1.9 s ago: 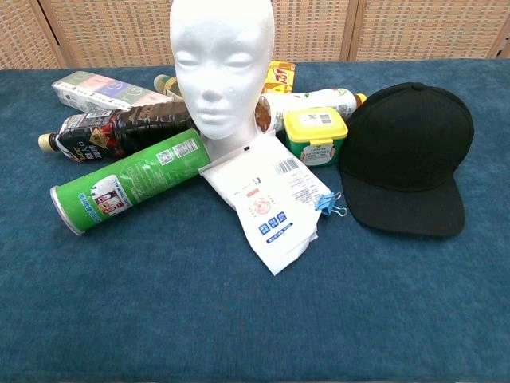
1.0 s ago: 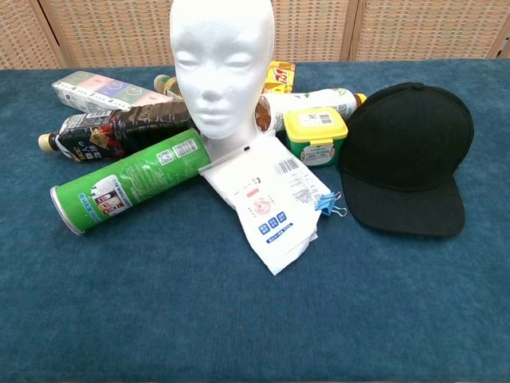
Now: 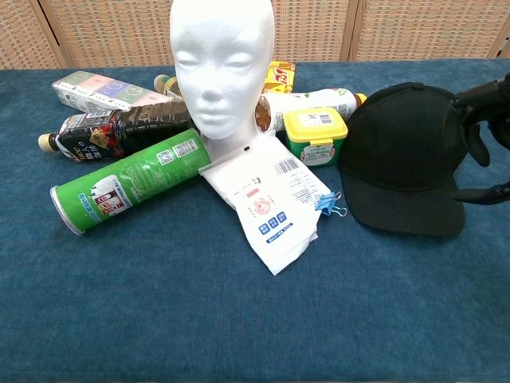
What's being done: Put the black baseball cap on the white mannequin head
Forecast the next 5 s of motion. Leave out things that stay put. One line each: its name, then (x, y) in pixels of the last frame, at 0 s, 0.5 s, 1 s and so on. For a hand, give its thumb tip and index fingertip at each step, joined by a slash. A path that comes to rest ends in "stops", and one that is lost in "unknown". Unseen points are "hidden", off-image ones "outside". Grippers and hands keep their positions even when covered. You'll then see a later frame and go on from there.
black baseball cap: (406, 157) (406, 157) (406, 157) (406, 157) (406, 157) (408, 150) (405, 127) (401, 101) (398, 92) (394, 86) (397, 81)
right robot hand: (453, 195)/(485, 164) (421, 222)/(447, 195) (405, 235)/(428, 211) (406, 239)/(426, 214) (408, 238)/(422, 216) (408, 228)/(418, 210) (414, 193)/(424, 178) (425, 143)/(433, 130) (412, 128)/(424, 116) (402, 118)/(418, 106) (406, 104)/(422, 91)

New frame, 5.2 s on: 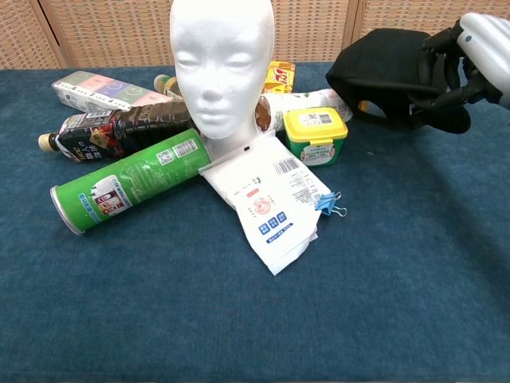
black baseball cap: (398, 78) (420, 22) (405, 0) hidden hidden (243, 0) (237, 0) (226, 3) (235, 7) (235, 9) (235, 16)
right robot hand: (409, 98)/(425, 85) (450, 22)/(462, 0) outside outside outside outside (275, 6)/(279, 0) (264, 33)/(269, 14) (272, 43)/(278, 22) (268, 45)/(273, 24) (280, 54)/(288, 18)

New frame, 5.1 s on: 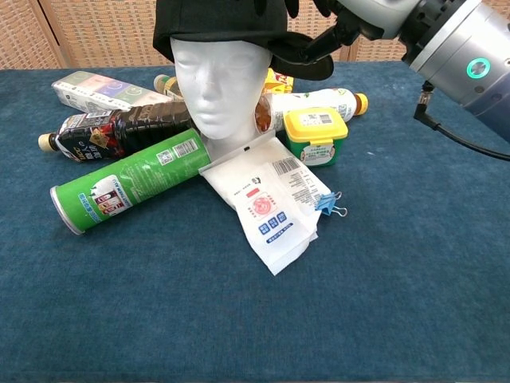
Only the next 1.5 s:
right robot hand: (283, 57)/(292, 16) (336, 46)/(371, 21) (419, 60)/(443, 54) (481, 73)/(473, 76)

